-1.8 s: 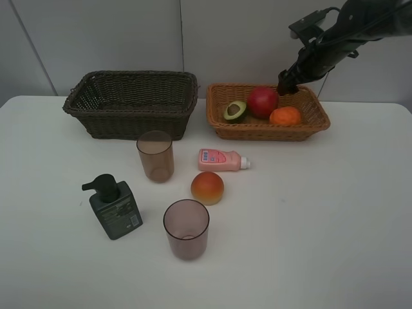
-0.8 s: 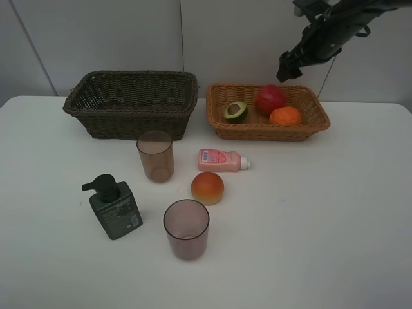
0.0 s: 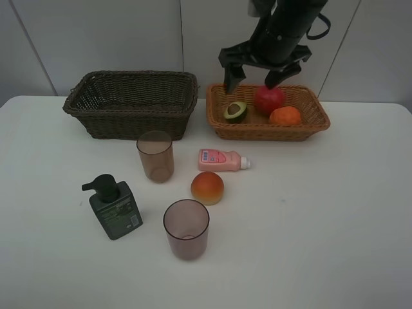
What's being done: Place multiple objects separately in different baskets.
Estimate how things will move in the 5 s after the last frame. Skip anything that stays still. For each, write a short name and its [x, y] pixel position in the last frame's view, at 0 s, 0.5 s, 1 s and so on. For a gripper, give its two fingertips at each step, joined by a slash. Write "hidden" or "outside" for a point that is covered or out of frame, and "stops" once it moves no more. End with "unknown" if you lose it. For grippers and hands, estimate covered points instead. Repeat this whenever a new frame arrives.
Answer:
orange-yellow peach: [207, 188] [207, 188] [207, 188] [207, 188] [207, 188] [208, 188] [209, 189] [211, 190] [213, 183] [219, 153] [238, 107]
right gripper: [229, 93]/[268, 88] [215, 122]/[255, 117] [201, 151]/[242, 145] [190, 177]/[231, 170] [189, 188]/[230, 182] [190, 194]/[229, 188] [192, 195]/[228, 189] [194, 196]/[228, 190] [196, 191]/[228, 182] [202, 161]/[235, 151] [222, 114]/[252, 105]

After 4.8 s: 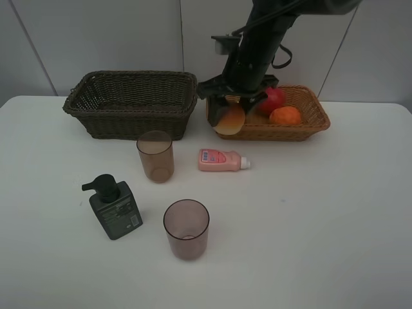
orange-yellow peach: [229, 118] [254, 85] [252, 89] [250, 93] [252, 100] [255, 116] stops
right gripper: [213, 126]/[244, 116] [240, 90]/[269, 82] [239, 95]/[267, 87] [238, 99]/[265, 91] [238, 102]/[266, 93] [236, 103]/[265, 93] [237, 102]/[268, 91] [247, 93]/[283, 81] [260, 76]/[303, 67] [311, 91]/[362, 82] [391, 112]/[408, 104]

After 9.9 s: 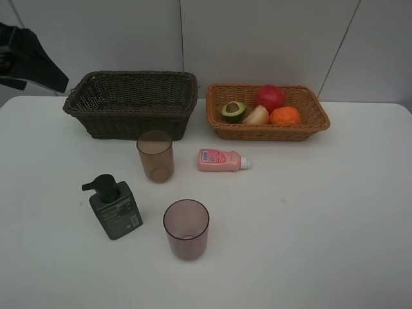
left gripper: [23, 88]/[64, 89] [82, 82]/[117, 84] [111, 100]/[145, 108] [116, 121]/[149, 127] [120, 139]/[153, 145] [120, 151]/[153, 156] [124, 155]/[152, 159] [129, 156]/[149, 159] [133, 156]/[147, 158] [138, 155]/[145, 157] [137, 149]/[142, 150]

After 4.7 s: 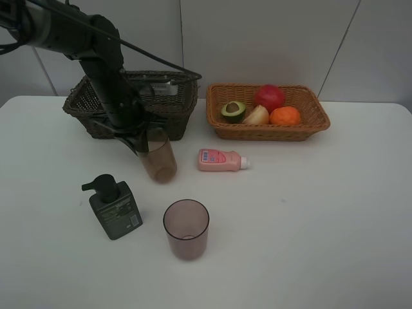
translucent brown cup: [156, 155] [154, 145] [141, 109] [125, 67] [90, 64] [86, 79] [95, 87] [97, 94] [100, 97] stops
left gripper: [139, 155]/[144, 156] [136, 145]/[140, 146] [122, 110]/[126, 110] [104, 68]/[110, 68] [71, 64]/[76, 64] [69, 77]/[74, 76] [79, 84]/[83, 83] [81, 89]/[86, 89] [70, 82]/[97, 92] [64, 71]/[94, 81] [50, 49]/[84, 61]

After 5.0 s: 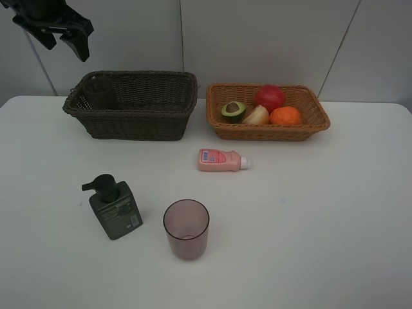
left gripper: [50, 49]/[84, 61] [97, 40]/[128, 56] [158, 64]/[181, 83] [202, 107]/[215, 124] [213, 134]/[223, 151] [216, 149]/[222, 167] [218, 150]/[225, 168] [219, 155]/[225, 174] [219, 159]/[224, 178] [218, 163]/[222, 182] [216, 165]/[220, 183]

